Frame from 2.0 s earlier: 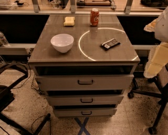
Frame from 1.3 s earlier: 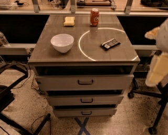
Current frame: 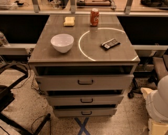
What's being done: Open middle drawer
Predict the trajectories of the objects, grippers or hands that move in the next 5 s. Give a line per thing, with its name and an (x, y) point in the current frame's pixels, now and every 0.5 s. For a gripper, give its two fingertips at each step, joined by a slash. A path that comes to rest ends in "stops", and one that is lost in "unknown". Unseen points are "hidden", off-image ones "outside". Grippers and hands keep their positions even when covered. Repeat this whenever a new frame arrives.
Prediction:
robot gripper: (141, 89)/(151, 134) (140, 90)/(148, 134) (126, 96)/(133, 134) (111, 101)/(117, 134) (100, 103)/(106, 134) (97, 104)/(102, 134) (95, 102)/(98, 133) (92, 99)/(96, 127) (90, 98)/(95, 124) (88, 99)/(94, 124) (86, 100)/(92, 122)

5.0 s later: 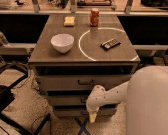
gray drawer with black handle: (85, 98) (85, 99) (85, 102) (85, 103) (85, 103) (85, 104) stops
robot gripper: (86, 100)/(92, 122) (87, 102)/(90, 116) (87, 107)/(89, 111) (88, 108)/(89, 112) (88, 110)/(90, 113) (89, 111)/(90, 114) (90, 112)/(91, 115) (90, 112)/(91, 115) (90, 111)/(92, 114) (91, 110)/(92, 113) (96, 106)/(97, 109)

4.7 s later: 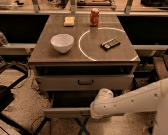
gray drawer with black handle: (85, 105) (85, 105) (85, 105) (85, 105) (85, 105) (85, 105) (85, 105) (85, 105) (85, 107) (85, 111) (86, 114)
robot gripper: (92, 110)/(93, 112) (99, 105)/(100, 107) (106, 99)/(107, 101) (110, 95)/(111, 97) (108, 94)/(109, 96) (107, 96)/(107, 98) (104, 99)/(105, 102) (102, 102)/(103, 104) (102, 108)/(103, 110) (104, 115)/(105, 118) (106, 123)/(107, 126)

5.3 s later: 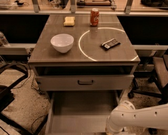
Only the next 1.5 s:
robot gripper: (106, 129)/(107, 132) (106, 129)/(107, 132) (106, 129)/(107, 133) (105, 120)/(109, 134)

